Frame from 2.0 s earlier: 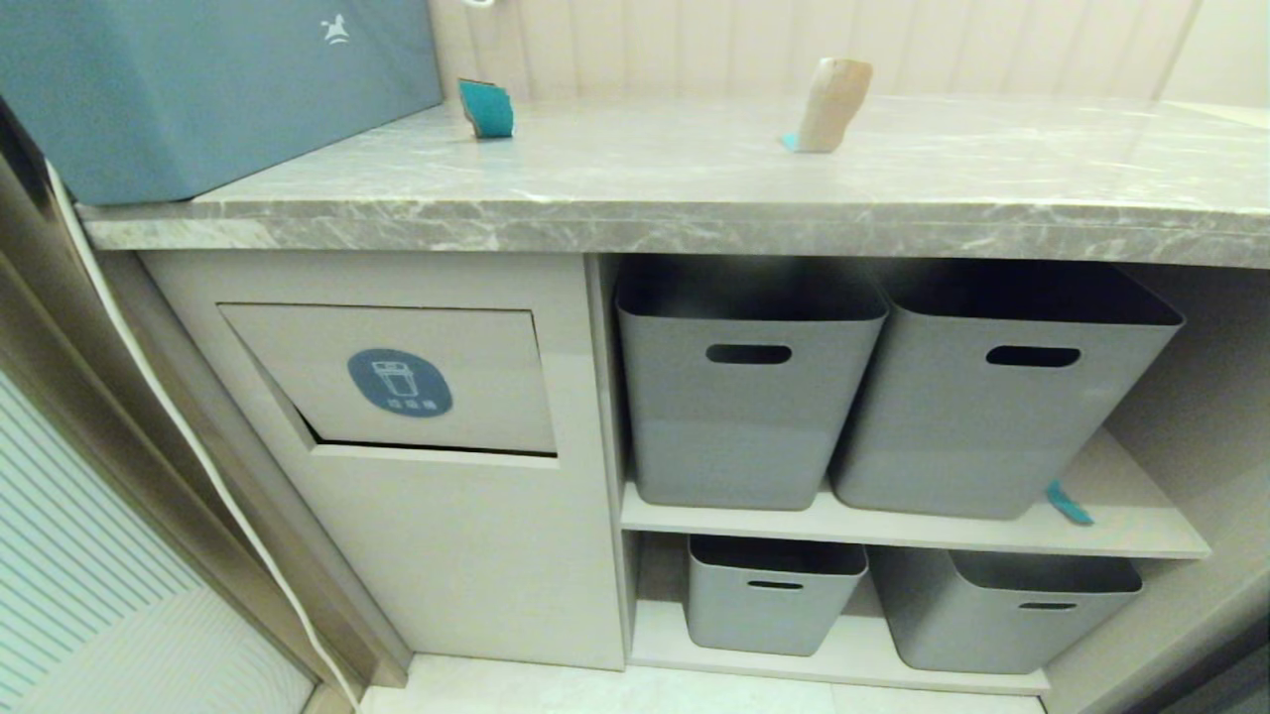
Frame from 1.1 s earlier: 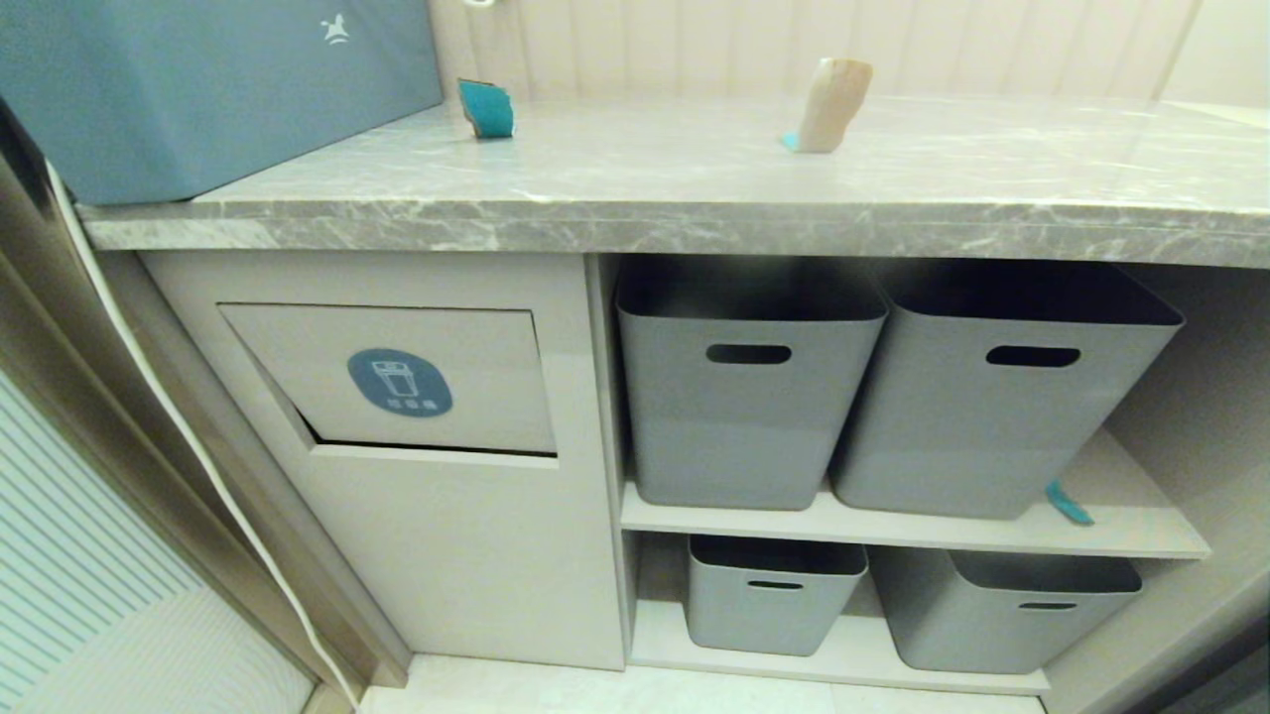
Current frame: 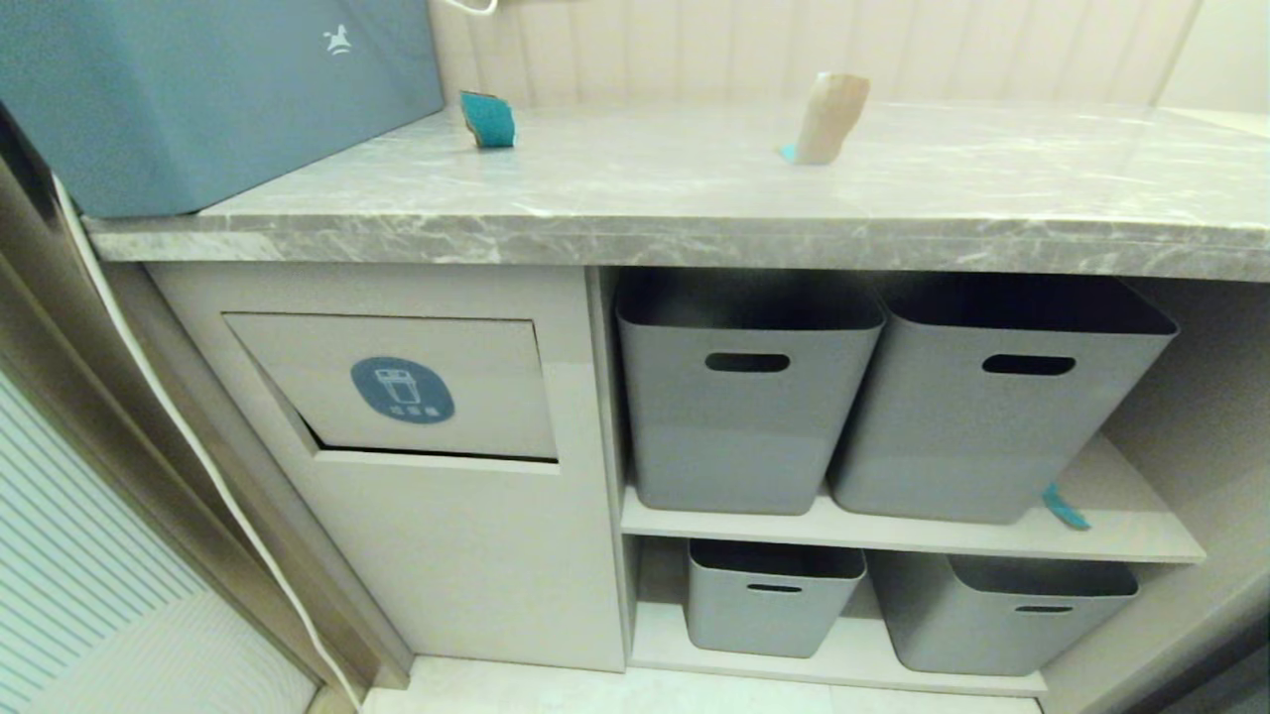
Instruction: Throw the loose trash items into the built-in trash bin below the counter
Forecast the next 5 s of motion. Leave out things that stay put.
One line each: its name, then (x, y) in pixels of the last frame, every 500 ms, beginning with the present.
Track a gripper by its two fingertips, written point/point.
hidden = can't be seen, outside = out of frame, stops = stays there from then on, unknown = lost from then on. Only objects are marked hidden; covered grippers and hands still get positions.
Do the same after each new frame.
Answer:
brown and teal cardboard scrap: (825, 121) (809, 209) (794, 285) (785, 328) (778, 366) (770, 404) stops
trash bin flap: (401, 389) (422, 435) (444, 480) (456, 505) (467, 528) (478, 550) stops
narrow teal cardboard scrap: (1064, 508) (1038, 541) (1013, 571) (998, 589) (985, 605) (971, 622) stops
robot's right gripper: outside outside outside outside outside outside outside (1016, 448)/(1039, 431) (836, 398)/(879, 374) (765, 403)/(812, 372) (735, 417)/(784, 384)

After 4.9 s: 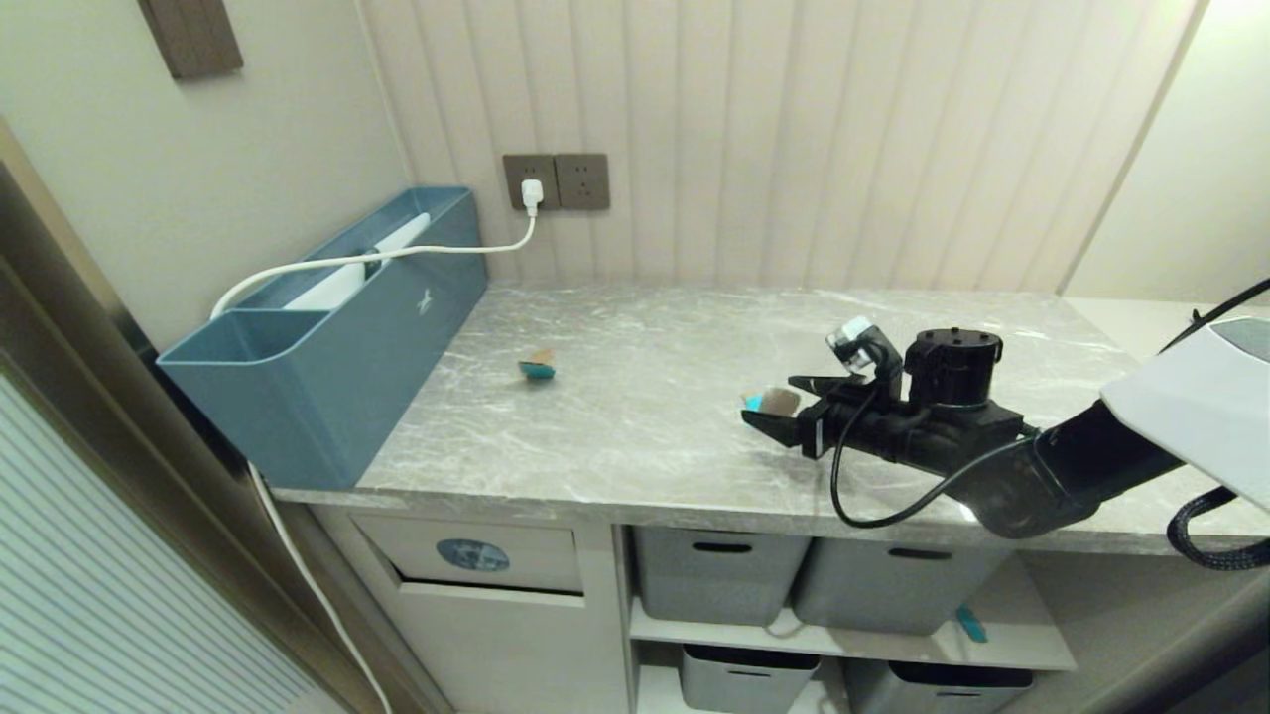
brown and teal cardboard scrap: (770, 407) (772, 405) (772, 406) (799, 366) (850, 374) (883, 393) (824, 393) (779, 367) (751, 338) (725, 364) (707, 384)
robot's left gripper: outside outside outside outside outside outside outside (390, 367)/(391, 365) (520, 449)/(548, 429) (598, 405)/(647, 415) (654, 401)/(721, 433)
robot's right gripper: (738, 411)/(787, 379) (738, 416)/(778, 390) (757, 398)/(759, 397) (774, 360)/(776, 359) (864, 374)/(867, 374) (862, 372)/(864, 372) (802, 362)/(804, 363) (757, 341)/(759, 343) (739, 284)/(741, 287) (707, 320)/(709, 325) (688, 324)/(690, 329)

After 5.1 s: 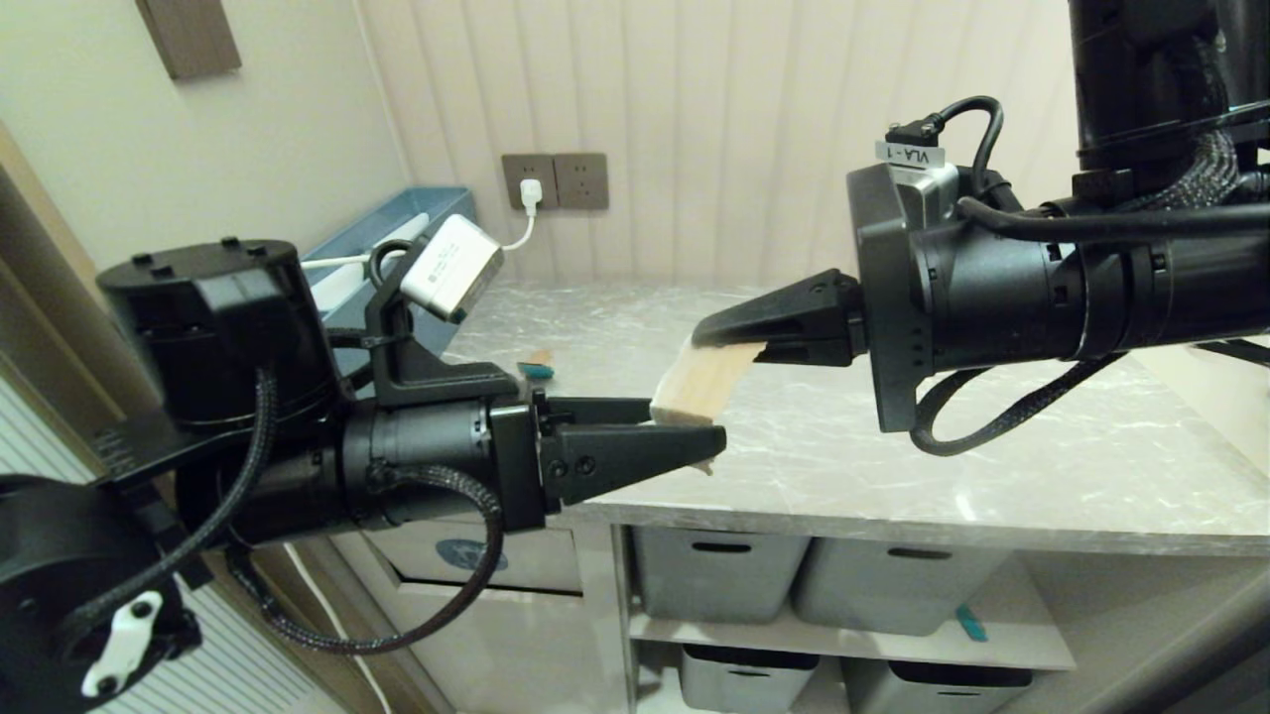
brown and teal cardboard scrap: (704, 391) (698, 365) (693, 373) (685, 391) (679, 405) (641, 392) (554, 356) (482, 351) (431, 381) (325, 430) (236, 492)
robot's left gripper: (669, 394)/(740, 429) (707, 404)/(795, 453) (728, 405)/(831, 462) (750, 414)/(816, 451) (768, 435)/(771, 437) (753, 426)/(756, 428) (590, 338)/(592, 338) (547, 357)/(549, 358) (494, 383)/(496, 384) (390, 429)/(392, 429) (313, 480)/(316, 480)
robot's right gripper: (684, 331)/(687, 336) (681, 296)/(683, 302) (675, 303)/(677, 309) (676, 307)/(679, 313) (685, 308)/(687, 314) (692, 243)/(725, 354) (964, 180)/(980, 308) (1158, 554)/(1226, 574) outside outside outside

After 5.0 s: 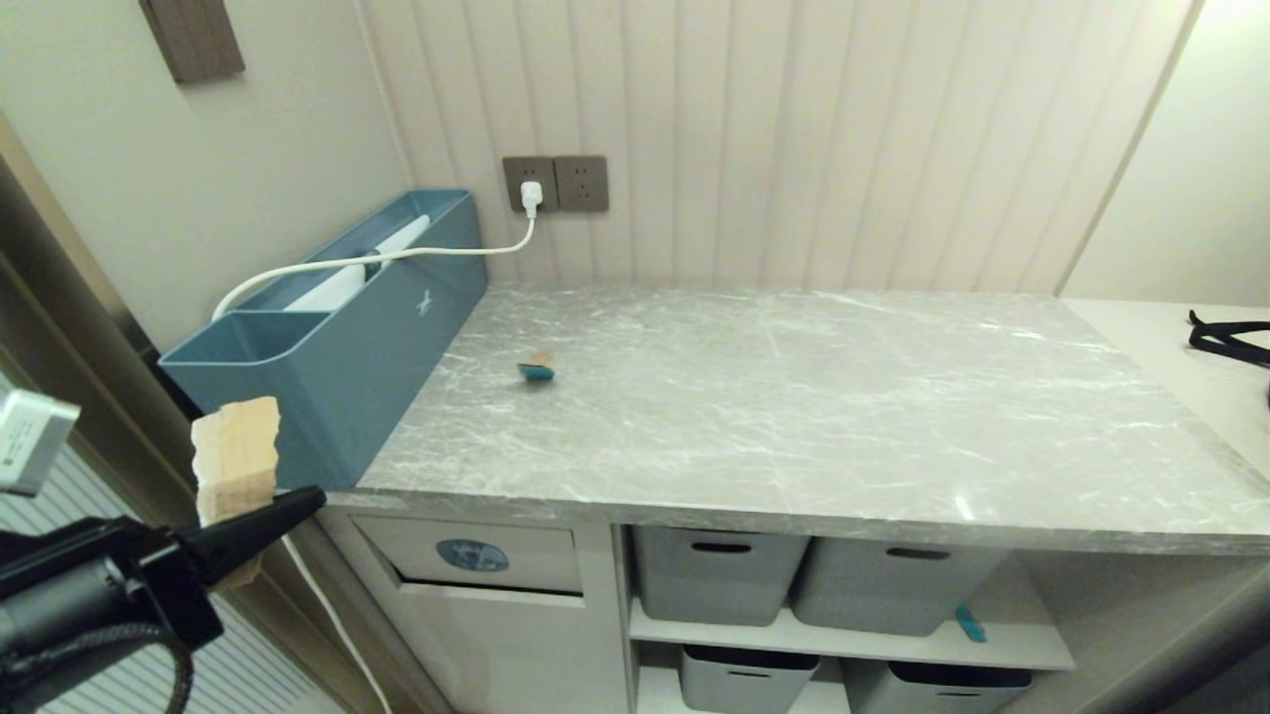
brown and teal cardboard scrap: (236, 492) (229, 498) (210, 529) (186, 573) (182, 623) (243, 641) (270, 635) (292, 589) (327, 530) (348, 485) (369, 440)
trash bin flap: (478, 551) (478, 551) (477, 549) (474, 545) (470, 537) (453, 504) (437, 466) (415, 418) (397, 379) stops
narrow teal cardboard scrap: (970, 623) (970, 623) (972, 621) (974, 618) (978, 611) (998, 588) (1020, 561) (1045, 528) (1068, 504) stops
robot's left gripper: (313, 480)/(316, 480) (306, 490)/(309, 491) (306, 488)/(308, 488) (252, 532)/(255, 532) (255, 602)/(258, 603) (312, 641)/(314, 642) (328, 629)/(330, 629) (343, 589)/(345, 589) (378, 535)/(380, 536) (400, 495)/(402, 496) (410, 449)/(412, 449)

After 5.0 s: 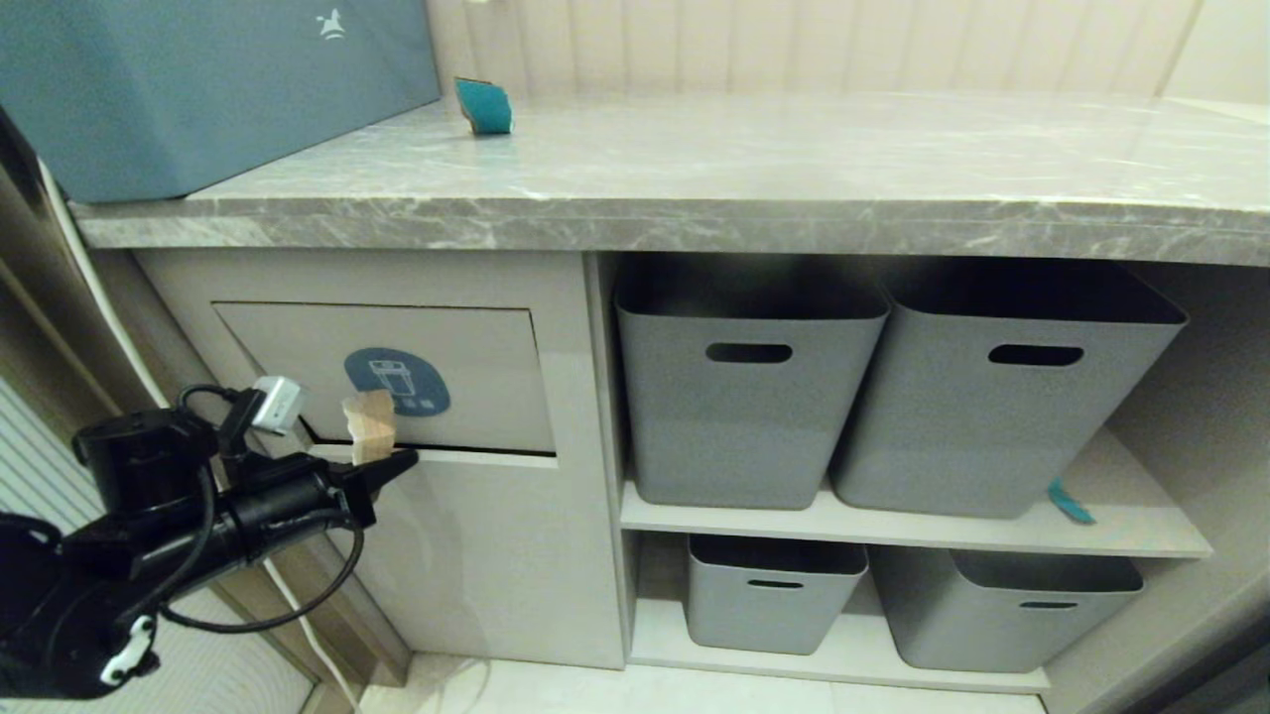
brown and teal cardboard scrap: (369, 440) (401, 414) (422, 404) hidden hidden hidden hidden hidden hidden hidden hidden
trash bin flap: (397, 379) (397, 364) (395, 354) (392, 340) (393, 342) (397, 375) stops
narrow teal cardboard scrap: (1068, 504) (1068, 504) (1068, 504) (1068, 504) (1068, 504) (1068, 504) (1068, 504) (1068, 504) (1069, 496) (1071, 481) (1072, 478)
robot's left gripper: (410, 449)/(412, 449) (436, 397)/(437, 397) (455, 387)/(457, 387) (453, 376)/(475, 379) (441, 372)/(486, 374) (411, 412)/(454, 411) (351, 451)/(354, 451) (152, 616)/(155, 616) outside outside outside

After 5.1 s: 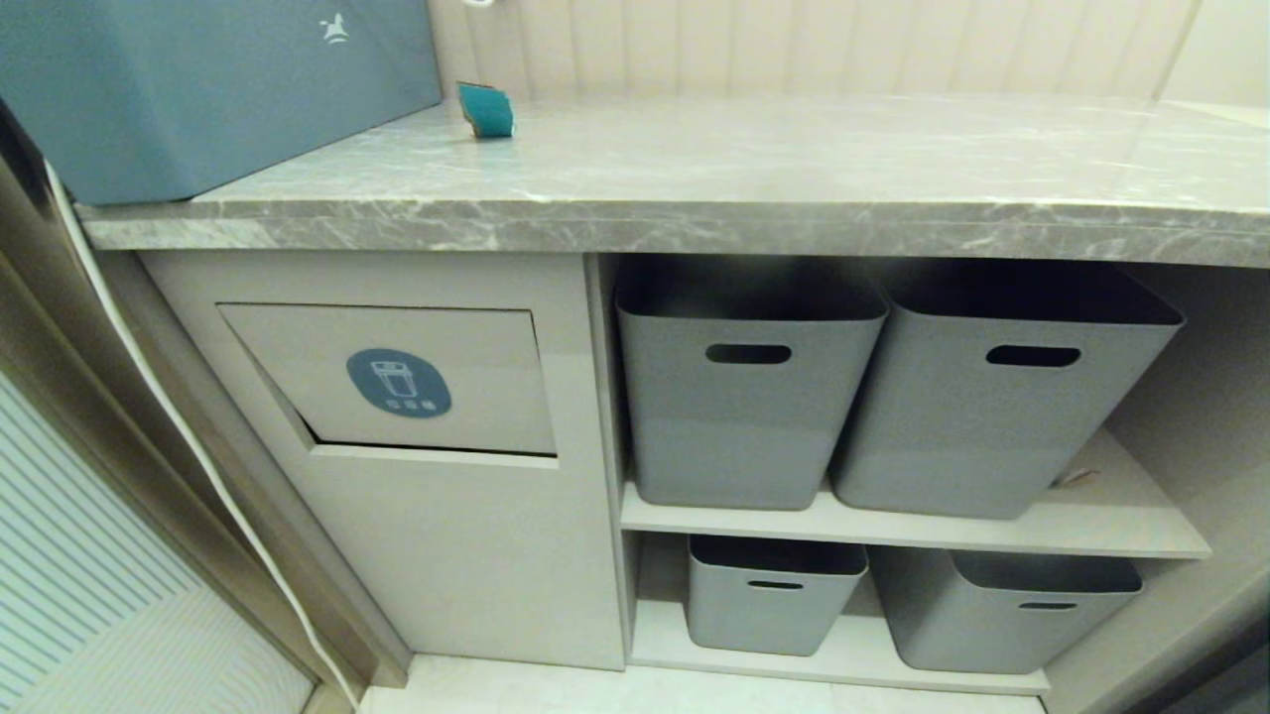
robot's right gripper: outside outside (1217, 513)/(1220, 522) (1135, 476)/(1148, 544) (1109, 454)/(1137, 533) (1075, 426)/(1099, 505) (1043, 421)/(1067, 497) (1041, 414)/(1063, 488) (1046, 427)/(1064, 484) (1056, 463)/(1057, 465) (1071, 480)/(1073, 483)

